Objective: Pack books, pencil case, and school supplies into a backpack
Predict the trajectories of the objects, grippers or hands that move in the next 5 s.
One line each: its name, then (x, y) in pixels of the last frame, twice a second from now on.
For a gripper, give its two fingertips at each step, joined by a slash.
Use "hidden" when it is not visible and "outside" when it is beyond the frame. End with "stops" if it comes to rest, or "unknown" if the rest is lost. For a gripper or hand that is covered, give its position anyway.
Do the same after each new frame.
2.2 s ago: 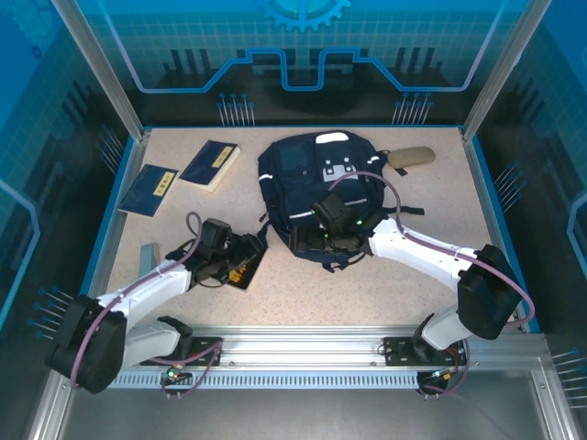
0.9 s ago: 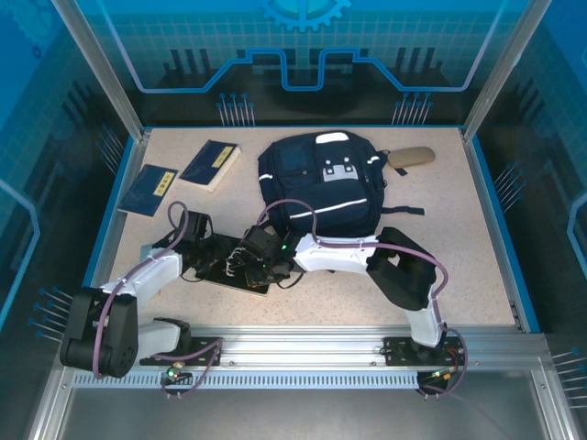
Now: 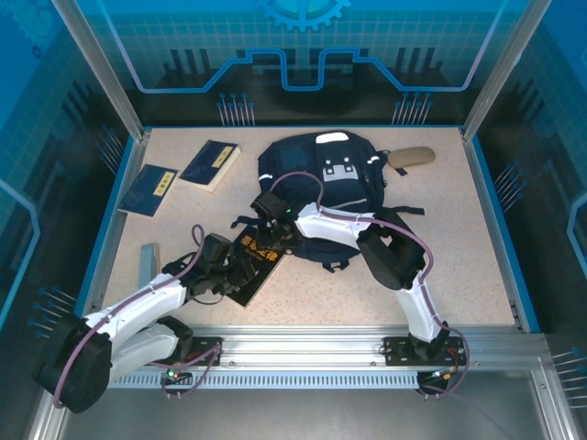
black book with orange title: (246, 265) (246, 265) (247, 267) (249, 272) (254, 276) (256, 275) (264, 269) (273, 264) (279, 259) (283, 257) (271, 254)
left gripper: (255, 270)/(231, 292) (241, 245)/(216, 268) (244, 249)/(217, 270) (245, 257)/(218, 275) (241, 265)/(216, 282) (241, 262)/(218, 281) (250, 258)/(224, 278) (259, 254)/(229, 276) (267, 250)/(239, 272) (270, 251)/(251, 266) (251, 247)/(248, 254)
right gripper: (257, 236)/(266, 249) (261, 238)/(270, 252) (263, 252)/(274, 263) (262, 264)/(276, 273) (260, 265)/(278, 277) (265, 258)/(283, 272) (276, 254)/(293, 267) (287, 249)/(303, 262) (295, 245)/(311, 257) (300, 245)/(317, 256) (300, 229)/(325, 244)

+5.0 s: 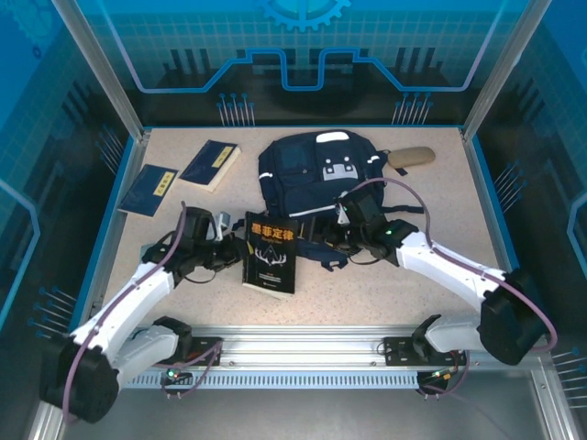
black book with orange title: (271, 254) (270, 202) (269, 171) (269, 165) (268, 167) (265, 174) (273, 183) (313, 183) (385, 174) (395, 195) (399, 205)
left gripper: (251, 247)/(248, 254) (250, 203)/(247, 211) (253, 175)/(249, 184) (253, 169)/(249, 182) (253, 172)/(249, 184) (251, 180)/(246, 192) (255, 188)/(246, 206) (276, 193)/(260, 216) (321, 207)/(312, 216) (337, 224)/(324, 231) (342, 230)/(328, 236)
right gripper: (300, 229)/(325, 244) (313, 217)/(335, 236) (288, 201)/(297, 226) (270, 188)/(274, 214) (281, 186)/(283, 204) (284, 189)/(287, 205) (291, 194)/(296, 207) (325, 191)/(330, 201) (388, 186)/(392, 194) (399, 205)/(403, 213) (404, 213)/(407, 221)

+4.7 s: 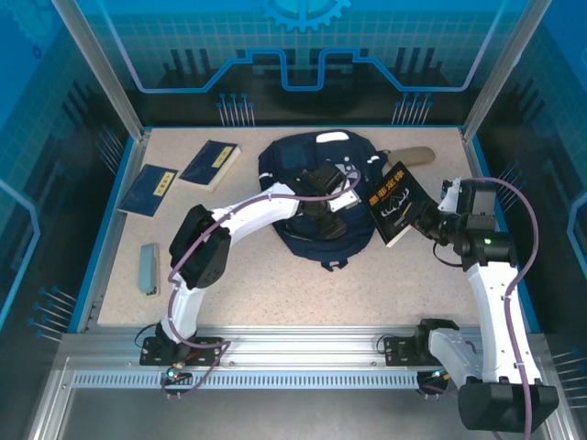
black book with orange title: (399, 203) (399, 206) (406, 214) (394, 212) (370, 206) hidden hidden hidden hidden hidden hidden
navy backpack: (323, 195) (323, 195) (321, 187) (326, 188) (339, 195) (346, 200) (346, 200) (345, 200) (338, 200) (332, 199) (332, 199)
left gripper: (343, 231)/(328, 236) (341, 229)/(327, 235) (334, 222)/(328, 225) (345, 205)/(341, 207) (364, 200)/(359, 203) (369, 200)/(365, 202) (368, 198)/(364, 201) (365, 198)/(360, 200) (351, 195)/(344, 201) (330, 188)/(315, 209) (286, 182)/(271, 196)
right gripper: (404, 213)/(407, 220) (404, 214)/(408, 221) (410, 220)/(414, 227) (403, 218)/(406, 225) (386, 214)/(390, 222) (376, 203)/(380, 212) (366, 196)/(369, 206) (360, 191)/(362, 206) (369, 198)/(374, 220) (375, 217)/(389, 233) (370, 215)/(385, 231)

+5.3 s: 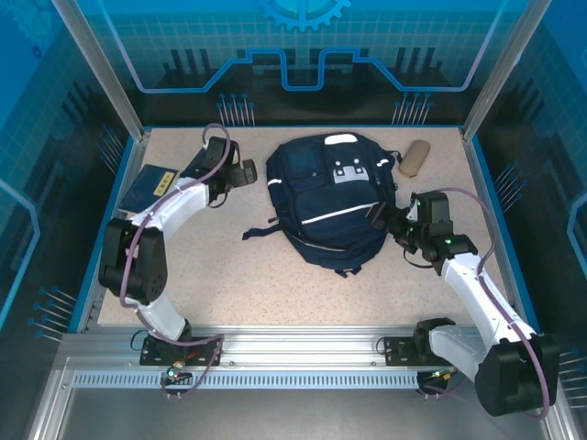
thick blue book with yellow label: (210, 165) (210, 165) (210, 165) (210, 166) (210, 166) (210, 166) (213, 177) (222, 202) (232, 229) (236, 240) (236, 240)
left gripper: (256, 171)/(239, 182) (237, 161)/(214, 178) (239, 160)/(210, 183) (252, 182)/(220, 204) (240, 158)/(216, 178) (233, 148)/(211, 167) (239, 167)/(212, 188) (253, 196)/(223, 219) (269, 229)/(237, 251) (255, 233)/(229, 253) (241, 236)/(218, 254)
right gripper: (368, 214)/(383, 230) (365, 214)/(382, 230) (364, 214)/(382, 230) (362, 214)/(381, 231) (359, 216)/(378, 232) (358, 218)/(376, 233) (359, 218)/(377, 234) (360, 218)/(378, 234) (358, 219)/(376, 235) (342, 225)/(359, 241) (306, 232)/(320, 245)

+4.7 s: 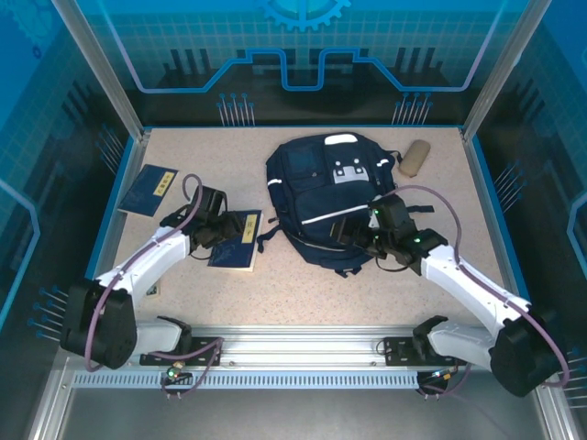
thick blue book with yellow label: (236, 240) (236, 240) (239, 248) (242, 255) (245, 261) (245, 258) (245, 255) (245, 251) (241, 217) (269, 182) (295, 170)
left gripper: (241, 226)/(220, 246) (240, 243)/(217, 260) (240, 252)/(216, 272) (240, 261)/(214, 284) (240, 268)/(214, 292) (246, 264)/(222, 287) (251, 261)/(230, 282) (248, 265)/(235, 277) (244, 234)/(238, 241) (272, 203)/(266, 212) (291, 193)/(284, 205)
right gripper: (332, 228)/(349, 244) (289, 234)/(302, 246) (279, 241)/(290, 253) (269, 248)/(279, 260) (261, 254)/(270, 266) (261, 253)/(270, 265) (261, 251)/(270, 264) (261, 251)/(271, 264) (281, 218)/(290, 230) (298, 200)/(309, 217) (315, 192)/(324, 210)

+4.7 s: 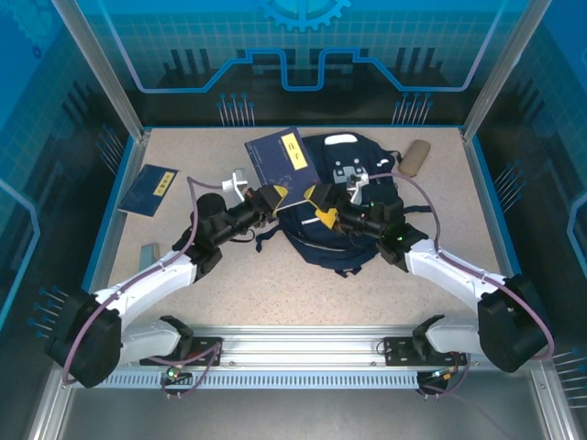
thick blue book with yellow label: (283, 169) (303, 172) (323, 175) (345, 180) (372, 195) (400, 211) (400, 216) (393, 220) (377, 227) (345, 225) (328, 209)
navy backpack: (332, 199) (332, 199) (332, 199) (332, 199) (332, 199) (332, 199) (330, 198) (328, 196) (325, 196) (323, 204) (322, 209)
left gripper: (286, 191)/(280, 201) (295, 194)/(287, 208) (303, 197)/(294, 214) (314, 203)/(303, 222) (332, 218)/(321, 231) (350, 233)/(339, 240) (351, 224)/(342, 229) (347, 209)/(341, 212) (344, 196)/(339, 199) (338, 200)/(334, 203) (333, 202)/(329, 205)
right gripper: (305, 193)/(316, 214) (321, 192)/(330, 208) (337, 190)/(343, 202) (354, 192)/(359, 200) (379, 206)/(383, 214) (403, 221)/(407, 227) (405, 226)/(408, 233) (401, 230)/(404, 236) (388, 235)/(392, 242) (358, 229)/(363, 236) (341, 214)/(345, 221)

